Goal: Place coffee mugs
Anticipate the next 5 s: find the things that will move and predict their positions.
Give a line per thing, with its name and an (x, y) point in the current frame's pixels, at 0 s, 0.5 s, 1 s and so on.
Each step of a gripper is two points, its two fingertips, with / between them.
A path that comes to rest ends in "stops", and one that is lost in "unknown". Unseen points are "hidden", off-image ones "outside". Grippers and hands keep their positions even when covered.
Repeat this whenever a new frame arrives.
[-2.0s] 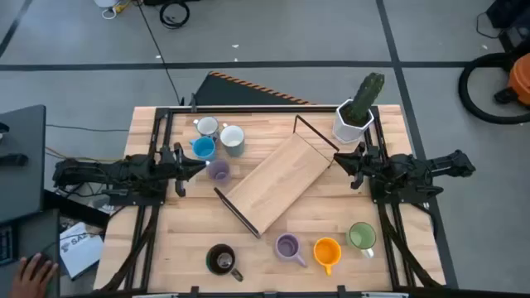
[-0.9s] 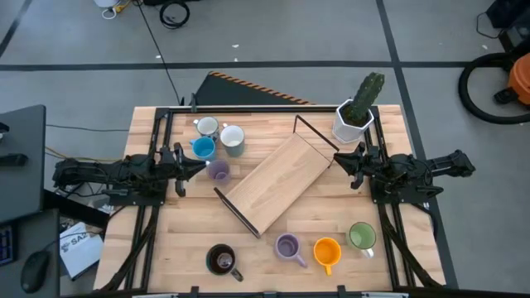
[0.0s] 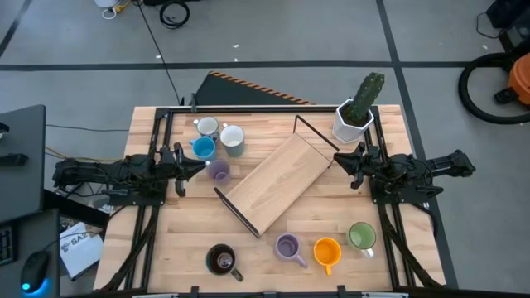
robot's left gripper: (206, 163)/(206, 165) (204, 159)/(204, 161) (200, 150)/(200, 152) (205, 139)/(206, 140) (222, 141)/(225, 144) (232, 140)/(237, 147) (232, 138)/(234, 147) (230, 139)/(231, 148) (231, 142)/(231, 150) (231, 147)/(231, 148) (245, 144)/(245, 145)
robot's right gripper: (333, 156)/(334, 154) (334, 156)/(334, 154) (337, 155)/(337, 153) (330, 167)/(331, 164) (328, 167)/(328, 165) (321, 171)/(321, 166) (311, 175)/(311, 165) (306, 172)/(305, 162) stops

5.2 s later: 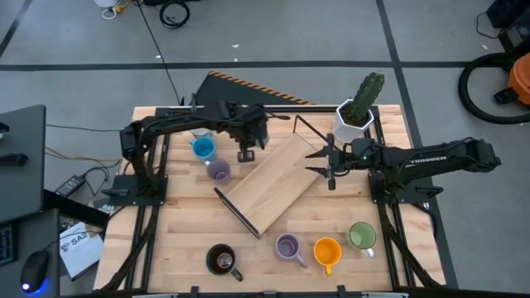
robot's left gripper: (255, 142)/(255, 143) (282, 153)/(282, 154) (291, 151)/(291, 152) (291, 153)/(291, 154) (291, 153)/(291, 155) (292, 151)/(292, 156) (295, 144)/(295, 149) (296, 145)/(296, 150) (299, 145)/(299, 151) (289, 140)/(289, 149) (259, 139)/(262, 148)
robot's right gripper: (305, 166)/(305, 157) (314, 160)/(315, 151) (318, 161)/(319, 152) stops

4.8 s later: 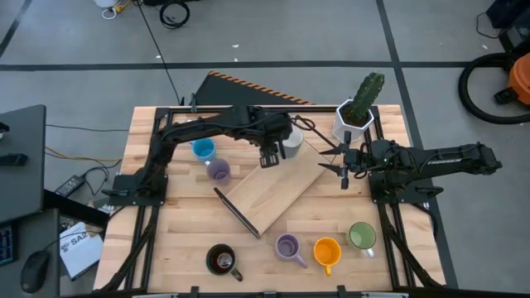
robot's left gripper: (272, 138)/(274, 147) (247, 143)/(250, 151) (229, 137)/(233, 144) (215, 138)/(221, 142) (206, 131)/(213, 135) (206, 126)/(212, 129) (205, 133)/(211, 137) (207, 132)/(212, 135) (209, 132)/(212, 134) (213, 132)/(213, 133) (238, 136)/(239, 137)

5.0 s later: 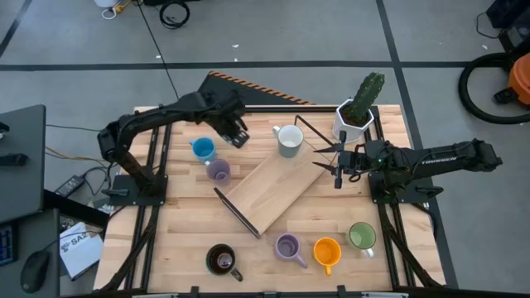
small white mug: hidden (255, 150) (265, 155) (269, 158) stops
robot's left gripper: (238, 136)/(239, 137) (263, 156)/(263, 156) (272, 162)/(273, 163) (274, 163)/(274, 163) (277, 162)/(277, 163) (277, 163)/(278, 164) (280, 162)/(282, 165) (280, 163)/(282, 167) (279, 160)/(282, 167) (275, 156)/(274, 165) (269, 159)/(266, 167)

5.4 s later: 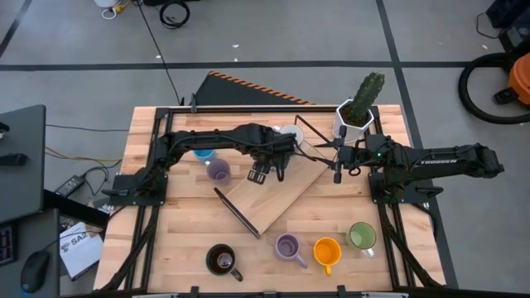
robot's left gripper: (270, 157)/(267, 165) (271, 161)/(269, 166) (272, 164)/(271, 169) (273, 163)/(273, 168) (272, 163)/(273, 168) (274, 168)/(274, 172) (276, 171)/(276, 176) (278, 168)/(278, 173) (277, 169)/(278, 176) (278, 165)/(279, 176) (280, 161)/(281, 172)

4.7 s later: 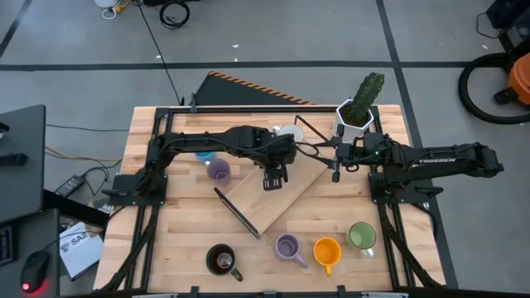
blue mug: (204, 149) (204, 149) (204, 149) (204, 149) (204, 149) (204, 149) (204, 149) (204, 149) (204, 149) (209, 147) (219, 143)
robot's left gripper: (279, 162)/(280, 173) (277, 160)/(278, 171) (259, 155)/(261, 166) (235, 150)/(241, 159) (212, 152)/(219, 159) (209, 151)/(216, 158) (209, 151)/(215, 158) (205, 155)/(209, 161) (209, 159)/(210, 159) (216, 151)/(216, 151) (233, 152)/(234, 152)

